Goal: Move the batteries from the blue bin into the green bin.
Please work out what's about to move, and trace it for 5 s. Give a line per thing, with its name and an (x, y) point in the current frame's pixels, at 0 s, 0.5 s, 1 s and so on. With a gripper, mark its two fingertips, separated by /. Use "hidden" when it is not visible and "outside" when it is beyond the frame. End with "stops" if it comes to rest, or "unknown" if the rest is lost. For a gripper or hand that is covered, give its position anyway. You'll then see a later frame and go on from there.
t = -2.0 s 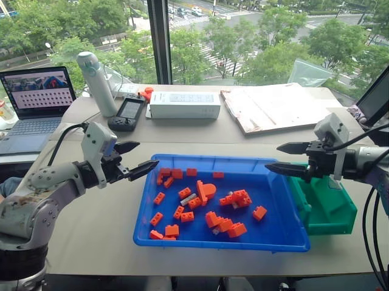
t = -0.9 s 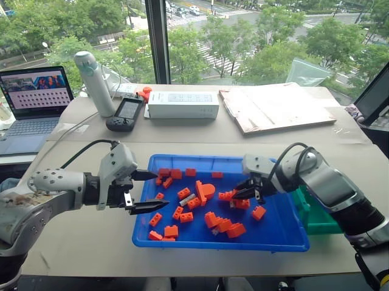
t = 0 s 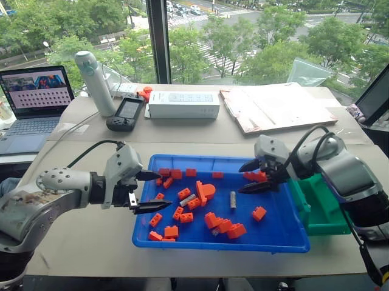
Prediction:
grey battery: (233, 200) (233, 200) (233, 199) (235, 197) (270, 196) (310, 200) hidden hidden hidden (314, 202) hidden
stepped orange brick stack: (226, 225) (226, 225) (226, 225) (226, 225) (224, 225) (222, 225) (226, 225) (226, 225) (234, 208) (247, 190) (245, 189)
left gripper: (162, 176)/(172, 202) (162, 177)/(173, 204) (163, 179)/(173, 206) (164, 178)/(174, 206) (177, 167)/(187, 194) (192, 152)/(201, 180) (173, 175)/(181, 204) stops
right gripper: (238, 170)/(238, 191) (230, 185)/(229, 205) (232, 189)/(230, 209) (235, 193)/(233, 199) (272, 176)/(267, 186) (315, 159)/(306, 176) (255, 205)/(258, 227) (236, 219)/(238, 239) (244, 204)/(243, 222) (256, 186)/(256, 207) (231, 197)/(235, 225)

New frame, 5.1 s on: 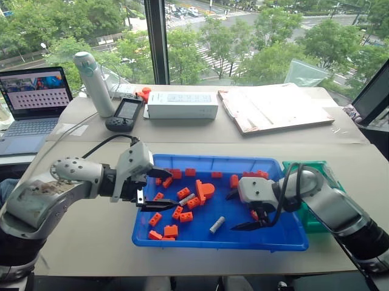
grey battery: (217, 225) (225, 216) (260, 168) (312, 203) (322, 222) hidden hidden (317, 217) hidden (316, 217) (317, 217)
grey battery: (187, 199) (189, 199) (190, 199) (185, 200) (185, 201) (185, 200) (183, 200) (182, 200) (182, 200) (181, 200) (197, 198)
stepped orange brick stack: (245, 189) (247, 190) (248, 190) (244, 189) (244, 190) (244, 189) (248, 190) (253, 192) stops
orange arched block: (204, 192) (206, 192) (207, 192) (203, 192) (203, 193) (203, 193) (214, 190) (229, 185) stops
small orange brick: (193, 203) (195, 203) (196, 203) (191, 204) (191, 205) (190, 203) (186, 205) (182, 206) (182, 206) (181, 207) (198, 202)
left gripper: (173, 175)/(181, 204) (172, 176)/(178, 208) (177, 176)/(182, 207) (183, 172)/(186, 204) (153, 179)/(157, 209) (149, 185)/(154, 214) (151, 184)/(156, 214) (151, 183)/(156, 213) (147, 185)/(152, 214) (146, 185)/(152, 215) (153, 181)/(158, 211)
right gripper: (226, 199)/(230, 229) (224, 206)/(227, 223) (263, 166)/(261, 173) (321, 178)/(317, 190) (228, 165)/(229, 190) (205, 184)/(206, 205) (211, 177)/(209, 196) (212, 167)/(213, 191) (193, 182)/(196, 205) (184, 194)/(188, 210) (202, 193)/(203, 207)

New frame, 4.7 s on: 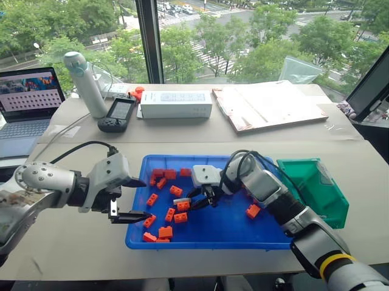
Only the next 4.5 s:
grey battery: (182, 201) (207, 195) (215, 196) (214, 197) (216, 196) (222, 196) (222, 195) (294, 162) (312, 189) (315, 204)
small orange brick: (183, 206) (208, 200) (215, 202) (213, 206) stops
left gripper: (146, 185)/(152, 215) (158, 179)/(162, 209) (162, 177)/(167, 206) (160, 178)/(164, 208) (159, 178)/(163, 209) (159, 179)/(162, 209) (160, 180)/(163, 210) (174, 171)/(178, 202) (177, 163)/(183, 193) (157, 142)/(172, 164)
right gripper: (186, 196)/(189, 209) (212, 191)/(213, 205) (217, 182)/(217, 203) (210, 176)/(209, 199) (208, 187)/(208, 196) (215, 192)/(216, 201) (218, 191)/(217, 198) (292, 158)/(289, 165) (315, 165)/(310, 179) (315, 130)/(300, 144)

